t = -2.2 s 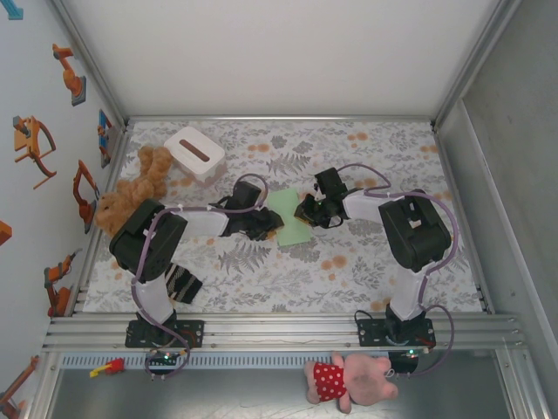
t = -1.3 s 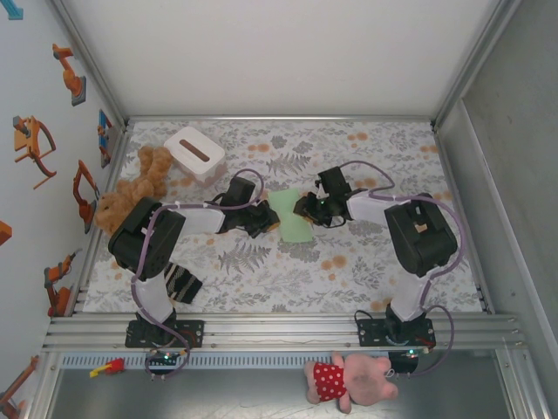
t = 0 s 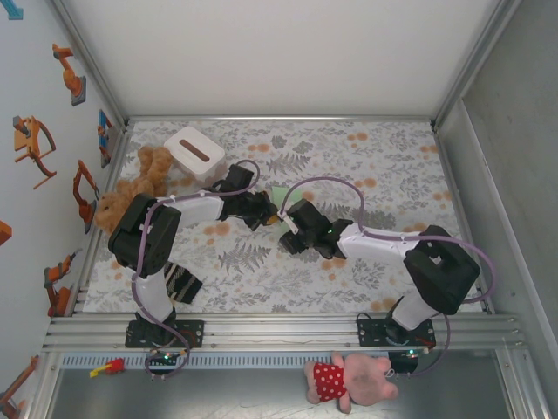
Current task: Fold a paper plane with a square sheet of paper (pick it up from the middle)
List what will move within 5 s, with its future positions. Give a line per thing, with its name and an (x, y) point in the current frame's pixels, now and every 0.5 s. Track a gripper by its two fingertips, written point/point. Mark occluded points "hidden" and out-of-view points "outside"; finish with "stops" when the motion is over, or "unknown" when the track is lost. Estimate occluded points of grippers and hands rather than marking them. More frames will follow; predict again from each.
light green paper sheet: (290, 215) (290, 215) (289, 215) (284, 216) (280, 221) (276, 226) stops
robot's left gripper: (280, 218)/(280, 217) (279, 218)/(279, 218) (279, 219)/(279, 219) (259, 208)/(266, 201) (266, 210)/(271, 205) (269, 216)/(272, 214) (270, 216)/(272, 215) (270, 216)/(273, 215) (263, 214)/(267, 212) (261, 217)/(264, 215) (262, 217)/(264, 215)
robot's right gripper: (286, 238)/(299, 226) (288, 231)/(295, 224) (288, 232)/(291, 228) (283, 236)/(283, 236) (273, 243)/(273, 243) (273, 249)/(273, 248) (275, 238)/(275, 238) stops

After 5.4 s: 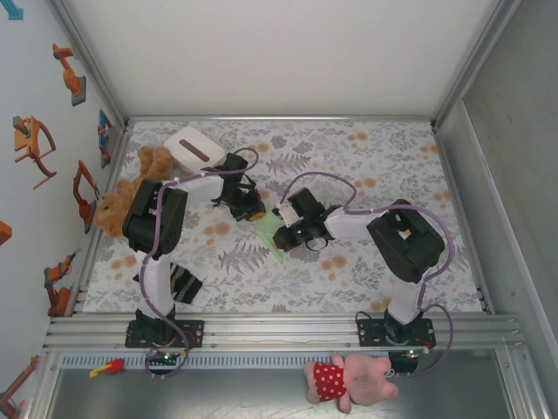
robot's left gripper: (262, 217)/(264, 215) (260, 214)/(264, 211) (253, 225)/(259, 220) (267, 230)/(269, 228) (266, 232)/(268, 231) (267, 234)/(269, 233) (266, 238)/(267, 237) (266, 237)/(268, 236) (263, 215)/(265, 213) stops

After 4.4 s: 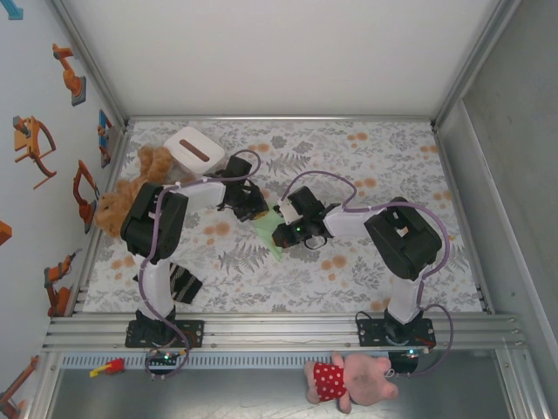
robot's left gripper: (265, 214)/(267, 213) (265, 215)/(267, 214) (265, 215)/(267, 214) (265, 214)/(267, 214) (263, 216)/(266, 214) (270, 235)/(271, 235) (267, 237)/(268, 236) (267, 237)/(268, 237) (268, 235)/(269, 234) stops
robot's right gripper: (274, 241)/(274, 241) (275, 241)/(275, 241) (275, 240)/(275, 240) (276, 240)/(276, 240) (276, 240)/(276, 240) (275, 240)/(275, 240) (275, 240)/(275, 240) (275, 239)/(277, 239) (281, 223)/(286, 223) (278, 232)/(280, 232) (273, 238)/(274, 238)

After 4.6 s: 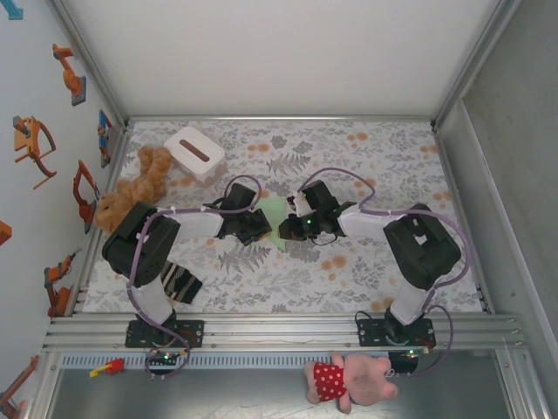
robot's left gripper: (269, 232)/(270, 231) (269, 233)/(270, 232) (269, 233)/(270, 232) (269, 233)/(270, 232) (268, 233)/(269, 232) (268, 233)/(269, 232) (269, 233)/(270, 232) (276, 231)/(276, 231) (272, 235)/(273, 235) (260, 227)/(261, 226) (246, 214)/(249, 213)
robot's right gripper: (278, 235)/(279, 235) (273, 239)/(273, 239) (272, 244)/(273, 244) (272, 245)/(273, 246) (276, 251)/(276, 251) (281, 246)/(282, 246) (277, 244)/(277, 244) (277, 244)/(277, 244) (278, 244)/(278, 244) (279, 244)/(279, 244) (287, 241)/(287, 241)

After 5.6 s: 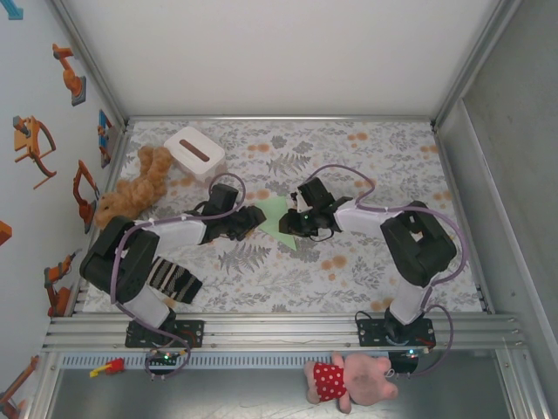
robot's left gripper: (254, 228)/(264, 220) (258, 227)/(265, 221) (261, 227)/(266, 222) (268, 224)/(273, 220) (268, 222)/(270, 220) (271, 216)/(271, 215) (270, 213)/(270, 213) (270, 213)/(271, 213) (270, 214)/(272, 213) (262, 215)/(268, 208) (242, 214)/(252, 202)
robot's right gripper: (280, 229)/(285, 231) (282, 229)/(288, 231) (282, 228)/(287, 230) (283, 227)/(288, 229) (283, 227)/(289, 229) (290, 218)/(298, 217) (284, 234)/(293, 230) (284, 232)/(292, 228) (286, 231)/(290, 229) (285, 231)/(286, 230) (282, 235)/(283, 234)

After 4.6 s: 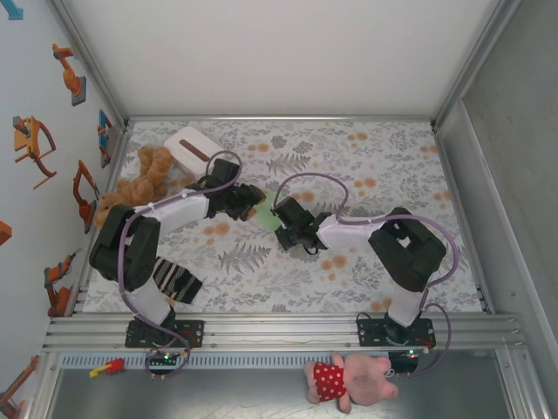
robot's left gripper: (256, 210)/(264, 201) (241, 220)/(252, 209) (259, 226)/(266, 219) (266, 221)/(274, 214) (267, 222)/(275, 216) stops

